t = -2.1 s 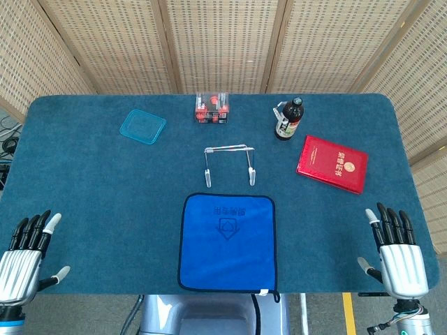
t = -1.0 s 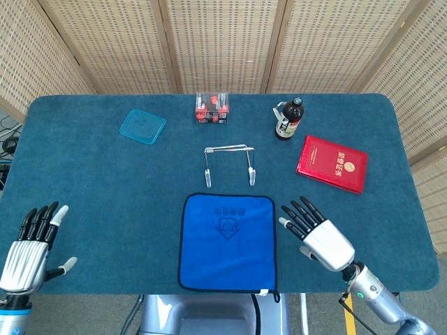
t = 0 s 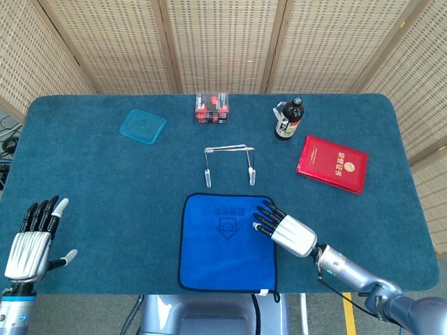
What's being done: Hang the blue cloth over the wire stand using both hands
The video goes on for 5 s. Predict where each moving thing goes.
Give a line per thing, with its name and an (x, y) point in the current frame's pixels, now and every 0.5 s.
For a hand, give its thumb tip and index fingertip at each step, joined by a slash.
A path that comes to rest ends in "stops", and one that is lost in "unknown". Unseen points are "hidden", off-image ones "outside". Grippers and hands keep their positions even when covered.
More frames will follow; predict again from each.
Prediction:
left robot hand: (76, 251)/(67, 200) (76, 251)/(68, 200) (76, 251)/(68, 200) (76, 251)/(67, 200) (76, 251)/(68, 200) (85, 249)/(81, 198) (110, 240)/(121, 204) (144, 235)/(163, 218) (171, 239)/(187, 231) (185, 241)/(198, 235) (191, 241)/(202, 236)
right robot hand: (272, 238)/(254, 225) (271, 239)/(254, 225) (263, 239)/(246, 228) (256, 234)/(240, 221) (255, 232)/(242, 221) (253, 232)/(245, 226) (252, 231)/(245, 226) (252, 230)/(246, 225) (252, 229)/(246, 224) stops

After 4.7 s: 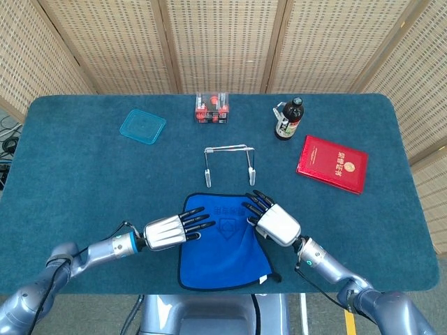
blue cloth: (224, 241) (225, 241) (225, 241) (226, 240) (226, 234) (225, 221) (224, 209) (226, 202) (227, 194) (229, 182) (224, 172)
left robot hand: (188, 241)/(200, 236) (192, 240)/(204, 235) (196, 239)/(206, 235) (198, 235)/(205, 232) (198, 225)/(205, 221) (197, 213)/(204, 209) (198, 200)/(205, 197) (204, 191)/(211, 186) (210, 181)/(217, 176) (213, 169)/(220, 164) (208, 155)/(215, 149)
right robot hand: (254, 226)/(248, 221) (253, 226)/(247, 221) (253, 226)/(247, 221) (254, 225)/(248, 219) (253, 221)/(248, 214) (252, 208)/(250, 201) (254, 193)/(254, 186) (253, 182)/(253, 175) (251, 170)/(251, 163) (249, 158)/(249, 151) (245, 149)/(245, 142)

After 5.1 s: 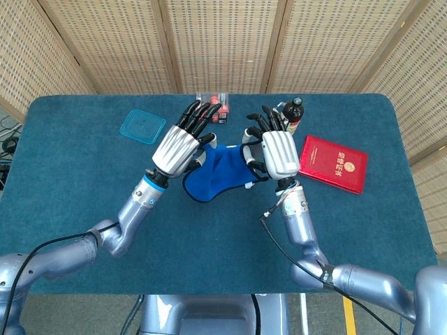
blue cloth: (223, 170) (224, 159) (223, 147) (220, 143) (218, 151) (217, 158) (217, 161) (218, 162) stops
left robot hand: (206, 152)/(214, 147) (210, 140)/(218, 134) (206, 129)/(214, 122) (200, 125)/(208, 118) (194, 133)/(201, 126) (189, 143)/(196, 136) (189, 151)/(195, 144) (189, 154)/(196, 147) (188, 155)/(194, 148) (186, 155)/(192, 148) (184, 157)/(192, 136)
right robot hand: (244, 147)/(244, 141) (241, 132)/(241, 126) (241, 121)/(242, 114) (244, 119)/(244, 112) (246, 130)/(246, 124) (247, 140)/(248, 134) (248, 146)/(248, 140) (249, 148)/(249, 142) (252, 147)/(252, 141) (259, 145)/(259, 139) (263, 149)/(265, 129)

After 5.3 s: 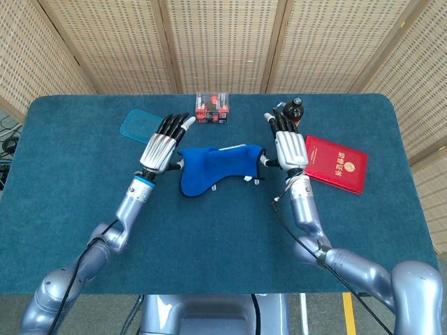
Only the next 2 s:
left robot hand: (184, 161)/(194, 119) (178, 163)/(183, 116) (159, 167)/(159, 120) (123, 177)/(119, 128) (85, 208)/(71, 157)
right robot hand: (261, 157)/(266, 114) (267, 158)/(275, 110) (291, 167)/(298, 124) (308, 180)/(314, 135) (328, 214)/(333, 168)

